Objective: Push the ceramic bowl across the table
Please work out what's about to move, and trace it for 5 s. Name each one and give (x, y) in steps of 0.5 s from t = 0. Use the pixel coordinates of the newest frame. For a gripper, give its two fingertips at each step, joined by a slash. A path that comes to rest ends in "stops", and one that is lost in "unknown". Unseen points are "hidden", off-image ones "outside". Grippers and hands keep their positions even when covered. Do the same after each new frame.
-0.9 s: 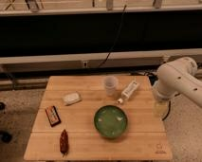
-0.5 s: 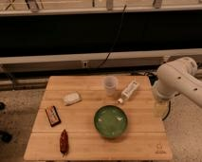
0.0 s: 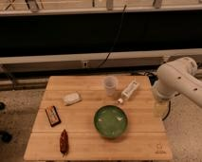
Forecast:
robot's right gripper: (156, 115)/(150, 93) (156, 115)/(150, 93) (154, 119)/(147, 96) (150, 123)/(144, 100) (149, 124)/(142, 102) (148, 125)/(141, 103) (147, 125)/(140, 104) (146, 125)/(139, 104) (145, 124)/(138, 106) (143, 123)/(137, 108) (139, 117)/(138, 114)

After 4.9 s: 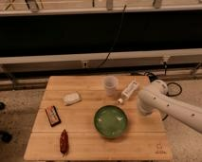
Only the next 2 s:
green ceramic bowl: (111, 122) (111, 122) (109, 122) (105, 123) (100, 124)
robot's right gripper: (140, 118)/(138, 112) (136, 117)/(135, 115) (132, 118)/(131, 116) (123, 118)/(122, 116) (117, 118)/(116, 116)

